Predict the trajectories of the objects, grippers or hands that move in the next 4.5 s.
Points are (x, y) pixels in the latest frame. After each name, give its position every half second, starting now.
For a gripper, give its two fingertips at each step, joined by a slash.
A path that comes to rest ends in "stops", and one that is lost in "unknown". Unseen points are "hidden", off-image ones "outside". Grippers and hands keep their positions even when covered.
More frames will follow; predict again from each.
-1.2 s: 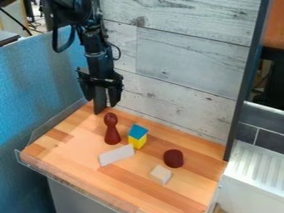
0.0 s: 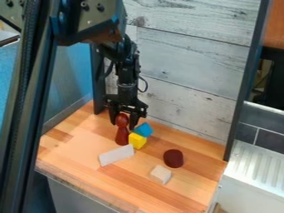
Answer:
dark red wooden pawn: (122, 130) (119, 127) (128, 135) (145, 149) (155, 151) (159, 156) (162, 160) stops
black robot gripper: (114, 125)/(131, 130) (110, 121)/(127, 126) (120, 128)/(137, 135) (138, 140)/(154, 150) (148, 142)/(165, 153) (152, 147)/(169, 158) (155, 151)/(173, 162) (152, 149)/(174, 162) (142, 137)/(169, 150) (130, 120)/(156, 129)

